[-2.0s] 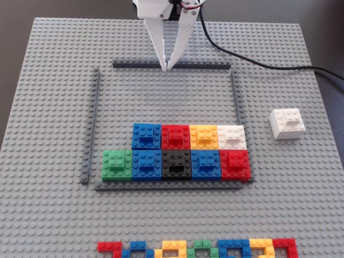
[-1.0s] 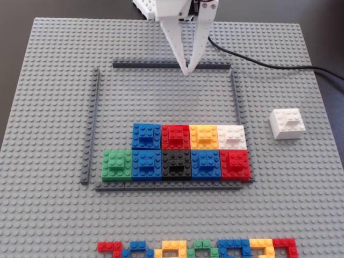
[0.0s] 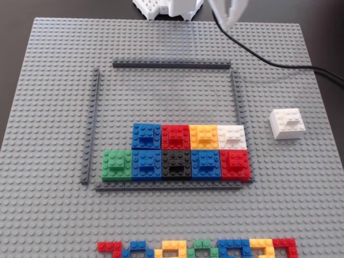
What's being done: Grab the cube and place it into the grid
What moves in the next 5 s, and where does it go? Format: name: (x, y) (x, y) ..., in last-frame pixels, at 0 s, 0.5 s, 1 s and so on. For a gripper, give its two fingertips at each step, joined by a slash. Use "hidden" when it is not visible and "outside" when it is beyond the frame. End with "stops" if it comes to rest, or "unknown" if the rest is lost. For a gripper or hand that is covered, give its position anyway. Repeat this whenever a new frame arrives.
white lego cube: (287, 124) (287, 124) (287, 124) (287, 124) (287, 124) (287, 124) (287, 124) (288, 116) (291, 104) (231, 78) (156, 70)
white robot gripper: (225, 30)/(230, 27) (283, 42)/(288, 39) (290, 91)/(296, 88) (285, 104)/(321, 101) (282, 114)/(318, 110) (280, 119)/(315, 115) (281, 120)/(306, 116) (283, 111)/(302, 107) (285, 95)/(305, 92) (221, 66)/(245, 64) (146, 57)/(170, 56)

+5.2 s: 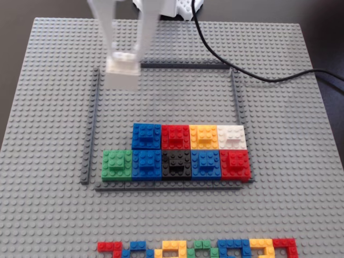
white lego cube: (123, 72) (98, 95) (108, 119) (109, 127) (113, 133) (115, 135) (117, 136) stops
white robot gripper: (112, 58)/(137, 59) (88, 83)/(110, 86) (98, 109)/(119, 110) (99, 117)/(120, 119) (103, 124)/(123, 125) (105, 126)/(126, 128) (107, 129)/(127, 131) (108, 131)/(129, 133) (107, 132)/(133, 135) (105, 132)/(134, 137) (103, 118)/(128, 121)

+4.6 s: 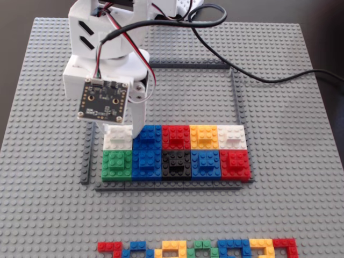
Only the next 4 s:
white robot gripper: (104, 132)/(134, 137) (103, 115)/(126, 117) (102, 97)/(117, 97) outside outside outside (168, 68)/(173, 66) (173, 73)/(177, 71) (175, 75)/(179, 73)

